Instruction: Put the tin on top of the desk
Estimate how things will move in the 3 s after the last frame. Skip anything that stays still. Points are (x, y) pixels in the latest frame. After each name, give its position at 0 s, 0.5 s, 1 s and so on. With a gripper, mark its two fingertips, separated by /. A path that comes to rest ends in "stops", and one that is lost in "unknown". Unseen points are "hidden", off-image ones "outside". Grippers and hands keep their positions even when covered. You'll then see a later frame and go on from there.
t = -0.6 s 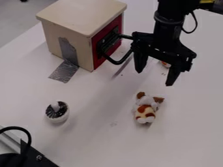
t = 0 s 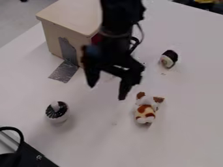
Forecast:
round black and white tin: (57, 112) (57, 112) (57, 112) (57, 106) (56, 77) (55, 48) (54, 19)
black robot gripper: (92, 87)/(121, 100) (76, 94)/(101, 106) (60, 100)/(81, 113) (47, 99)/(65, 112) (47, 72)/(62, 81) (48, 45)/(59, 50) (48, 17)/(56, 20)

